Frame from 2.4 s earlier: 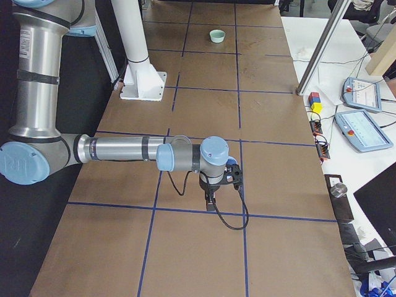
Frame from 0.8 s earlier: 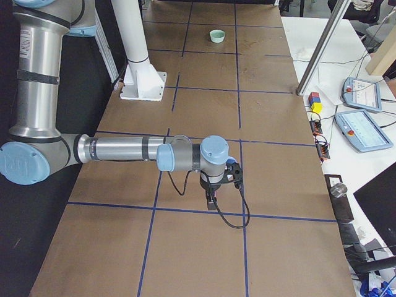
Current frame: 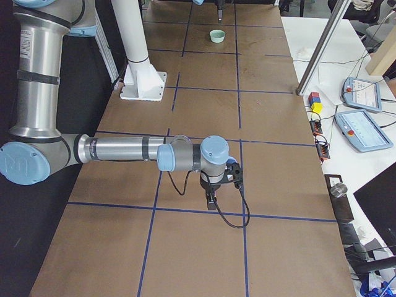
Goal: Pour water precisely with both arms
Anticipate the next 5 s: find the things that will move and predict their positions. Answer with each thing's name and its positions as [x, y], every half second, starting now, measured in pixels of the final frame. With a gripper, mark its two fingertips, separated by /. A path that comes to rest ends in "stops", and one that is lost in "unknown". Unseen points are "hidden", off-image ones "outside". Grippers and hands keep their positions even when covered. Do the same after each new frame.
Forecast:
pale green bowl: [217, 36] [217, 36] [217, 36] [217, 36] [218, 36] [222, 39] [227, 55] [226, 68] [225, 80] [224, 85] [224, 85]
robot's left gripper: [219, 20]/[220, 24] [216, 27]/[218, 32] [216, 30]/[217, 33] [216, 32]/[217, 33] [217, 33]/[217, 33] [222, 36]/[222, 36] [226, 50]/[226, 50] [223, 68]/[223, 68] [222, 79]/[222, 79] [221, 79]/[223, 82] [219, 68]/[221, 74]
robot's right gripper: [208, 185]/[210, 206] [207, 185]/[210, 206] [207, 186]/[210, 207] [207, 186]/[210, 207] [207, 186]/[210, 207] [207, 186]/[210, 207] [207, 185]/[210, 206] [208, 185]/[210, 206] [208, 185]/[210, 206] [208, 185]/[210, 206] [212, 180]/[216, 201]

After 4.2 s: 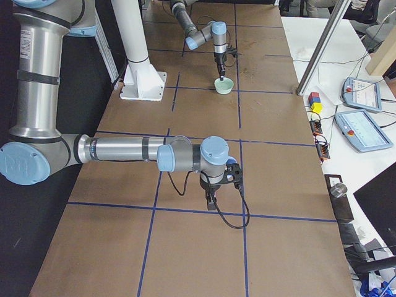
robot's left gripper: [222, 80]/[222, 81] [221, 76]/[223, 81] [218, 62]/[219, 68] [217, 52]/[216, 59] stops
robot's right gripper: [208, 185]/[210, 206] [209, 184]/[212, 204] [214, 178]/[219, 198] [219, 161]/[225, 180] [218, 147]/[220, 165] [213, 149]/[215, 166] [212, 156]/[213, 172] [213, 163]/[214, 178] [219, 166]/[220, 181] [222, 164]/[223, 179] [224, 164]/[224, 179]

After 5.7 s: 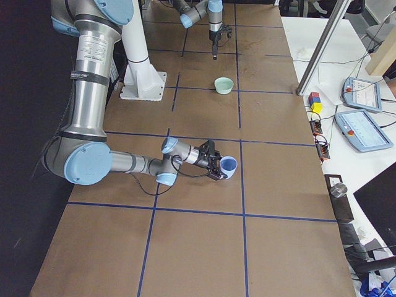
light blue cup: [228, 168] [229, 167] [230, 166] [231, 166] [235, 150] [238, 134] [242, 118] [239, 106] [236, 93] [233, 84] [232, 82]
robot's right gripper: [227, 162]/[227, 177] [228, 164]/[228, 179] [231, 162]/[231, 175] [234, 161]/[234, 173] [236, 151]/[238, 163] [240, 130]/[244, 140] [242, 115]/[247, 123] [238, 99]/[244, 104] [233, 88]/[238, 89] [231, 83]/[236, 81] [231, 84]/[236, 80]

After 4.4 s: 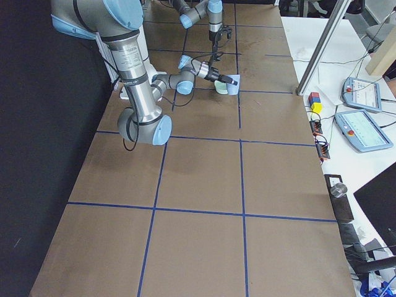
light blue cup: [233, 84] [232, 82] [231, 81] [231, 80] [231, 80] [231, 80] [231, 80] [231, 79] [231, 79] [232, 76] [233, 73]
robot's right gripper: [232, 83]/[236, 82] [231, 84]/[236, 80] [231, 84]/[235, 78] [230, 84]/[235, 77] [230, 84]/[235, 77] [230, 84]/[235, 77] [230, 84]/[235, 77] [230, 84]/[235, 77] [230, 83]/[235, 76] [230, 78]/[235, 73] [232, 73]/[236, 73]

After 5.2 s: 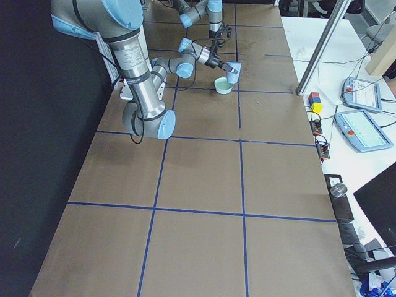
light blue cup: [233, 72] [233, 89] [233, 106] [233, 123] [231, 149] [230, 161] [229, 165] [228, 169] stops
robot's right gripper: [233, 72]/[237, 74] [237, 77]/[240, 83] [237, 100]/[239, 108] [234, 125]/[235, 136] [232, 150]/[233, 162] [231, 160]/[232, 173] [230, 165]/[230, 178] [230, 165]/[230, 178] [230, 164]/[230, 177] [230, 165]/[230, 178] [229, 168]/[229, 181]

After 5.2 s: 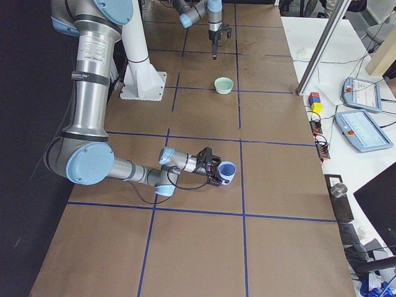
robot's right gripper: [228, 168]/[229, 182] [228, 167]/[229, 182] [227, 166]/[228, 182] [221, 167]/[222, 184] [211, 174]/[213, 192] [199, 185]/[202, 203] [206, 193]/[210, 213] [214, 204]/[218, 226] [209, 207]/[211, 229] [212, 202]/[213, 224] [215, 201]/[218, 224]

